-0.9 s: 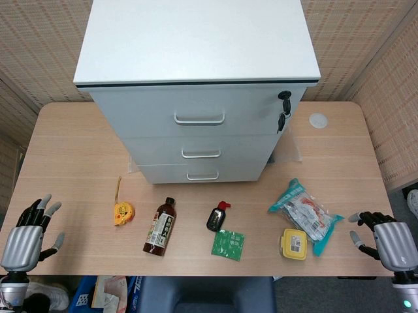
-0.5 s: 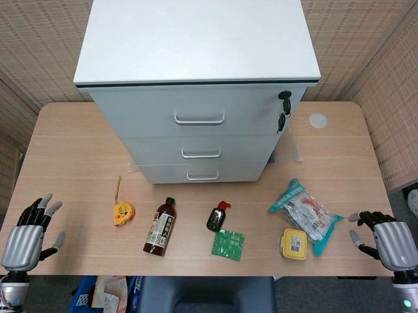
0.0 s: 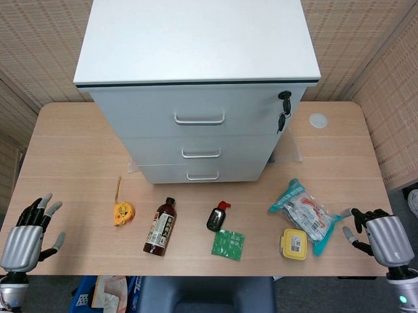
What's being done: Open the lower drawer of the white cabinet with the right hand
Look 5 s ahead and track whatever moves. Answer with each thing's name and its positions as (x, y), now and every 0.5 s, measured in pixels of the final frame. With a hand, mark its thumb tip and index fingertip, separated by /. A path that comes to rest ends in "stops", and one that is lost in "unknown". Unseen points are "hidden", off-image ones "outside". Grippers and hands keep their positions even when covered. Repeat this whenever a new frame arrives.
white drawer with handle: (200, 150) (200, 150) (200, 150) (200, 150) (200, 150) (200, 151) (201, 156) (201, 161) (201, 163) (202, 167) (202, 171)
right robot hand: (344, 228)/(340, 215) (312, 224)/(298, 186) (271, 203)/(253, 172) (242, 186)/(221, 160) (232, 178)/(212, 153) (229, 180)/(208, 156) (229, 187)/(209, 166) (230, 199)/(208, 179) (231, 205)/(207, 184) (234, 211)/(208, 191) (236, 221)/(210, 201)

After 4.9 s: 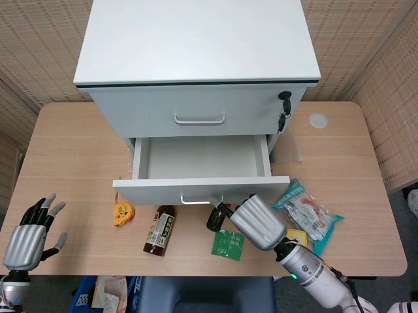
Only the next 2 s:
right robot hand: (236, 219)/(210, 200) (238, 230)/(211, 208) (243, 236)/(215, 212) (261, 242)/(234, 212) (315, 243)/(297, 202)

